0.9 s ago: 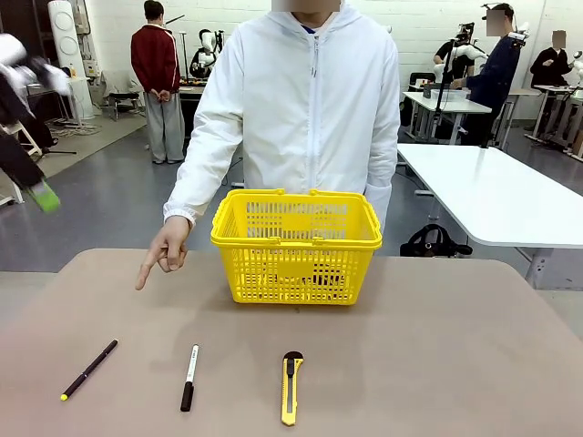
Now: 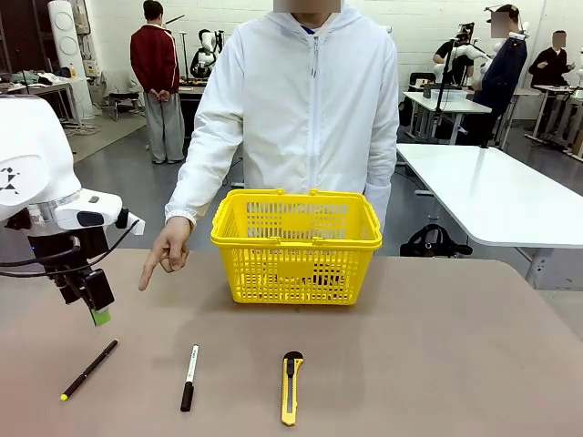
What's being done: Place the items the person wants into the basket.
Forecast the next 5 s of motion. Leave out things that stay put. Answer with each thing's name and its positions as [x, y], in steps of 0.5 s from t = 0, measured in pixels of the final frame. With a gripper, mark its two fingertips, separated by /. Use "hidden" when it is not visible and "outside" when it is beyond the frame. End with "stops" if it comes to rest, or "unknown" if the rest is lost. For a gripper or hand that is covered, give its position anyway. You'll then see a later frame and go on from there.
black pen with yellow tip: [89, 371] [89, 371] [89, 371] [89, 371] [89, 371] [89, 371] [89, 370] [87, 364] [85, 319] [104, 200] [230, 192]
robot's left gripper: [102, 323]/[75, 302] [104, 323]/[78, 302] [102, 346]/[77, 322] [113, 358]/[84, 338] [112, 367]/[81, 350] [101, 363]/[97, 361] [99, 364]/[98, 364] [100, 365]/[96, 363] [85, 321]/[81, 319] [113, 200]/[110, 197] [245, 191]/[243, 188]

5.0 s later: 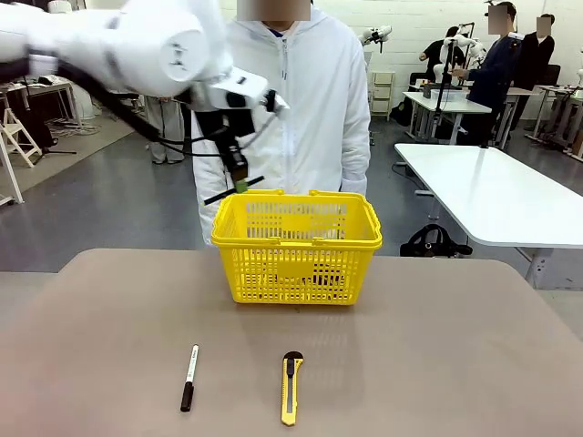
black pen with yellow tip: [230, 192] [250, 213] [270, 234] [279, 257] [281, 280] stops
robot's left gripper: [245, 191]/[243, 188] [285, 214]/[284, 212] [287, 242]/[287, 239] [291, 247]/[284, 228] [290, 247]/[284, 231] [289, 247]/[282, 225] [271, 195]/[260, 172] [131, 180]/[121, 148] [41, 234]/[35, 199] [39, 231]/[34, 196] outside

